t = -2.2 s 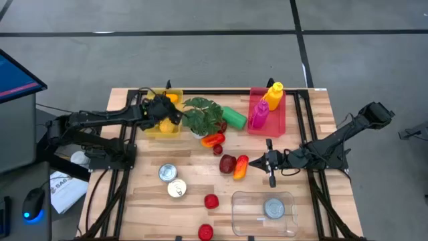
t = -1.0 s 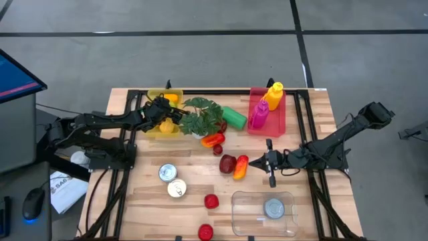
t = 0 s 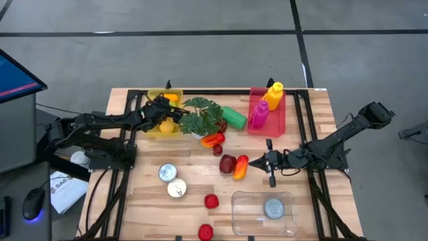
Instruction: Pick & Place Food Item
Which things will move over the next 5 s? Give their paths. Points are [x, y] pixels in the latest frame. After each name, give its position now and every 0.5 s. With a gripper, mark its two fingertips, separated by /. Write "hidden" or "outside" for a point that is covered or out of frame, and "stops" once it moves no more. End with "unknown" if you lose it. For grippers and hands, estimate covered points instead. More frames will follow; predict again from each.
robot's left gripper: [166, 104]/[178, 109] [166, 104]/[179, 109] [166, 104]/[179, 109] [164, 100]/[176, 107] [169, 112]/[179, 122] [182, 134]/[189, 148] [194, 150]/[198, 166] [197, 165]/[199, 181] [202, 181]/[200, 200] [210, 184]/[208, 204] [211, 182]/[209, 203]

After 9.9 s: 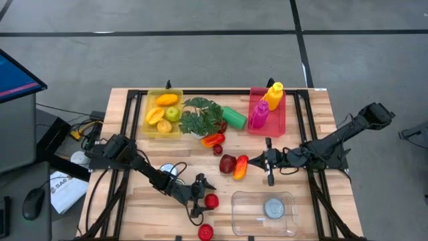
bright red apple: [211, 202] [209, 196] [207, 191] [197, 179] [176, 155] [162, 137] [155, 125] [154, 122] stops
robot's left gripper: [216, 191]/[214, 209] [215, 193]/[214, 207] [216, 191]/[215, 204] [202, 170]/[203, 184] [176, 146]/[182, 156] [157, 132]/[167, 137] [149, 121]/[160, 124] [145, 116]/[157, 118] [144, 119]/[157, 119] [144, 118]/[158, 119] [156, 124]/[167, 128]

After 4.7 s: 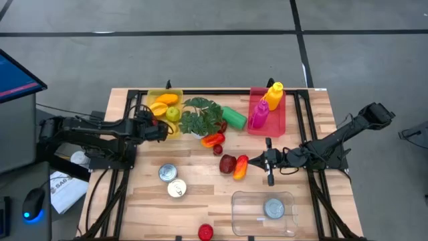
robot's left gripper: [147, 120]/[160, 122] [162, 128]/[171, 133] [173, 146]/[180, 153] [189, 157]/[194, 167] [196, 152]/[201, 162] [198, 145]/[204, 154] [202, 142]/[209, 150] [204, 142]/[211, 150] [208, 144]/[210, 146] [211, 157]/[211, 157] [215, 157]/[215, 157]

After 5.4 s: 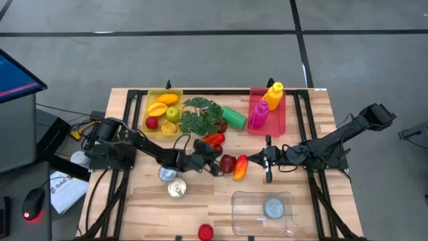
red-orange mango: [213, 140] [213, 140] [214, 141] [211, 144] [203, 146] [200, 149] [200, 149] [200, 149] [200, 149] [200, 149] [200, 154]
small dark red plum: [217, 149] [217, 149] [218, 150] [219, 155] [219, 159] stops
robot's left gripper: [221, 152]/[221, 152] [214, 139]/[214, 139] [210, 136]/[210, 136] [210, 149]/[210, 149] [202, 164]/[202, 164] [204, 165]/[204, 165] [204, 163]/[204, 163] [204, 163]/[204, 163] [204, 156]/[204, 156] [198, 140]/[198, 140] [197, 147]/[197, 147]

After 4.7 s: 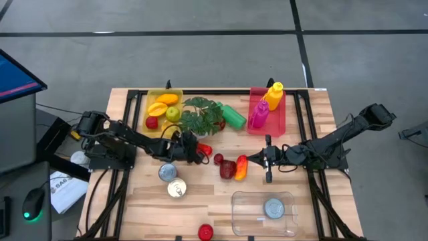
red-orange mango: [200, 149] [202, 158] stops
robot's left gripper: [198, 143]/[198, 143] [198, 150]/[198, 150] [199, 152]/[199, 152] [203, 154]/[203, 154] [203, 167]/[204, 167] [203, 157]/[206, 163] [201, 152]/[208, 164] [200, 151]/[209, 165] [198, 152]/[207, 166] [195, 154]/[203, 167] [189, 156]/[198, 169]

